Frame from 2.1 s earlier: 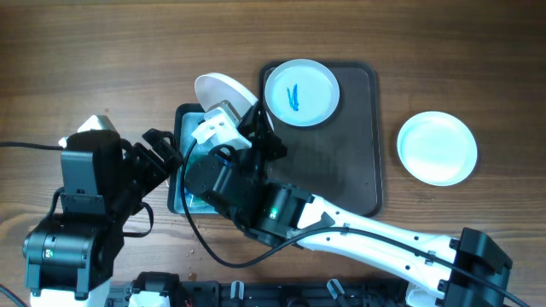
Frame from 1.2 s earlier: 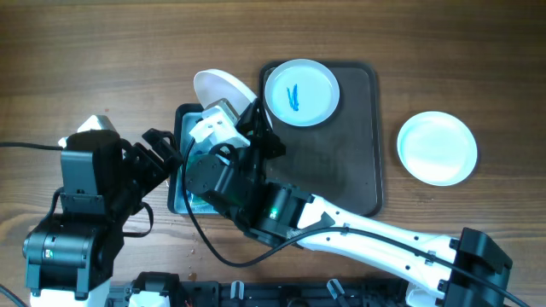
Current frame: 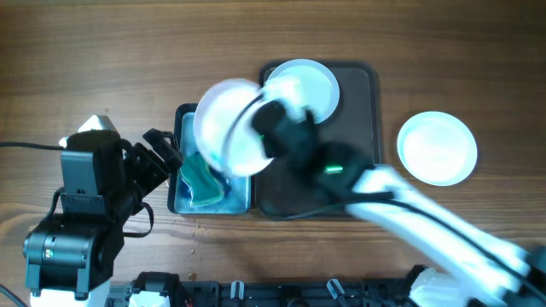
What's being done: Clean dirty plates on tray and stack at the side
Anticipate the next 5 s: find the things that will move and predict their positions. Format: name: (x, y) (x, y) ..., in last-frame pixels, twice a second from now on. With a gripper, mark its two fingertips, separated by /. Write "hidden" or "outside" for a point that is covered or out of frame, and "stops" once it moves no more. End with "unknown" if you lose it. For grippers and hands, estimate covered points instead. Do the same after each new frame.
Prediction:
white plate: (236, 127) (444, 95) (440, 124) (438, 148) stops
light blue plate: (302, 92) (302, 92) (302, 92) (303, 93) (305, 98) (308, 102) (312, 113) (318, 132) (324, 152) stops
robot's left gripper: (133, 167)/(171, 137) (133, 167)/(171, 137) (133, 167)/(171, 137) (133, 167)/(171, 137) (133, 168)/(172, 137) (134, 168)/(172, 137) (134, 168)/(172, 137) (134, 168)/(172, 137) (140, 166)/(177, 138) (186, 193)/(209, 180) (207, 189)/(207, 189)
robot's right gripper: (282, 109)/(283, 109) (489, 123)/(490, 123) (479, 163)/(483, 168) (410, 104)/(430, 112) (332, 81)/(356, 79) (336, 93)/(336, 93) (365, 99)/(365, 99) (362, 153)/(362, 153) (361, 157)/(373, 159) (358, 151)/(374, 152) (357, 154)/(373, 155)

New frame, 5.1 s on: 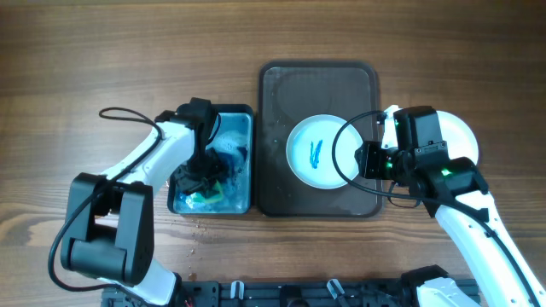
green sponge: (203, 185) (206, 180) (207, 175) (208, 170) (210, 175) (206, 180) (202, 188) (238, 125) (297, 135) (308, 163) (301, 163)
black tub of soapy water: (212, 159) (211, 158) (210, 158) (210, 159) (209, 162) (207, 171) (205, 177) stops
robot's left gripper: (206, 188)/(206, 188) (182, 166)/(204, 156) (193, 163)/(198, 161) (194, 166)/(214, 158) (205, 177)/(205, 177) (198, 169)/(212, 164) (201, 178)/(201, 178) (236, 118)/(236, 118) (301, 132)/(301, 132) (310, 156)/(310, 156) (300, 146)/(300, 146)
robot's right gripper: (357, 154)/(373, 155) (357, 154)/(373, 155) (357, 156)/(372, 157) (357, 156)/(373, 157) (357, 156)/(372, 158) (357, 156)/(372, 158) (364, 152)/(382, 154) (362, 154)/(377, 157) (353, 161)/(353, 161) stops

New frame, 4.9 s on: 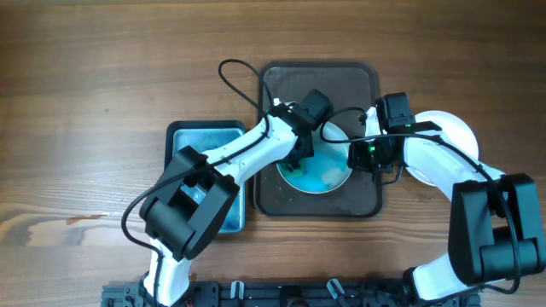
light blue plate: (315, 157) (318, 158) (317, 158) (321, 154) (324, 151) (324, 151) (322, 155) (319, 158) (318, 158) (319, 158) (301, 155)
green sponge: (295, 162) (322, 166) (308, 173) (320, 166) (333, 159) (337, 159) (337, 163) (330, 166) (291, 160) (242, 170) (212, 195)
robot's left gripper: (290, 151)/(290, 151) (341, 161)/(341, 161) (301, 167)/(301, 167) (301, 149)/(302, 149) (341, 152)/(341, 152) (310, 136)/(310, 136) (311, 143)/(311, 143) (336, 168)/(336, 168) (289, 157)/(289, 156) (223, 152)/(223, 152) (190, 189)/(229, 173)
robot's right gripper: (351, 162)/(351, 162) (355, 161)/(355, 161) (352, 162)/(352, 162) (353, 161)/(354, 161) (357, 159)/(357, 159) (356, 159)/(357, 159) (354, 161)/(354, 162) (354, 163)/(354, 163) (354, 163)/(354, 163) (354, 160)/(354, 160) (360, 168)/(360, 168)

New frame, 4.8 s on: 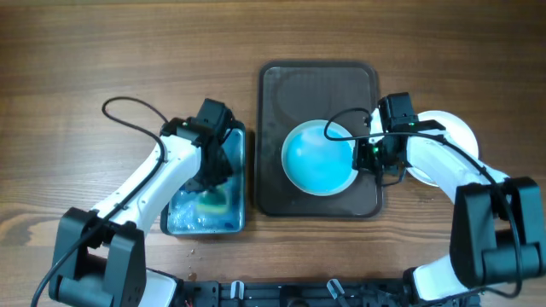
light blue plate: (320, 158) (273, 151) (233, 141) (217, 124) (218, 119) (221, 120) (221, 120) (221, 120) (218, 113) (220, 109) (224, 111)
robot's left gripper: (204, 186)/(217, 180) (162, 172)/(201, 146) (119, 190)/(155, 155) stops
robot's right gripper: (357, 167)/(357, 167) (330, 147)/(331, 147) (265, 129)/(266, 129) (253, 113)/(253, 113) (243, 109)/(243, 109) (244, 109)/(244, 109) (243, 109)/(243, 109) (243, 109)/(243, 109) (241, 108)/(241, 108) (238, 99)/(239, 99) (251, 107)/(251, 107)

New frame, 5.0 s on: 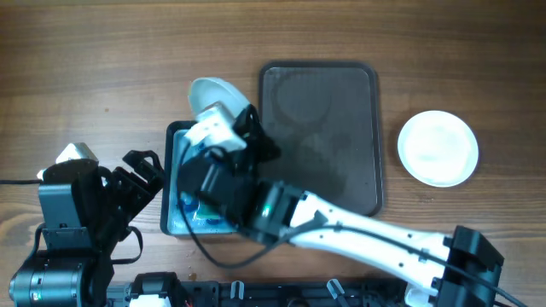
light blue plate: (224, 111) (346, 97) (454, 103) (437, 148) stops
robot's right gripper: (251, 107)/(251, 107) (330, 75)/(330, 75) (488, 134)/(488, 134) (469, 162)/(477, 174) (412, 123)/(427, 127) (362, 144)/(401, 139) (368, 136)/(410, 136) (398, 153)/(449, 147) (384, 165)/(430, 158) (378, 161)/(422, 154) (378, 161)/(422, 154)

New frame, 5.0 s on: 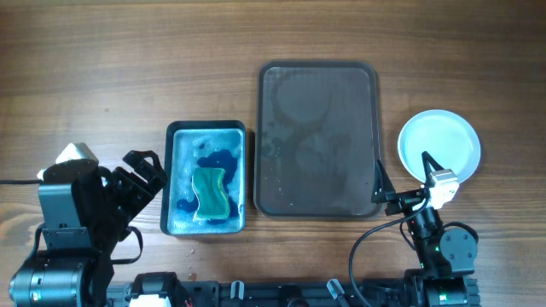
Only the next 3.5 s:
robot's left gripper: (119, 190)/(154, 155) (114, 148)/(152, 129) (148, 166)/(185, 161) (159, 164)/(194, 161) stops

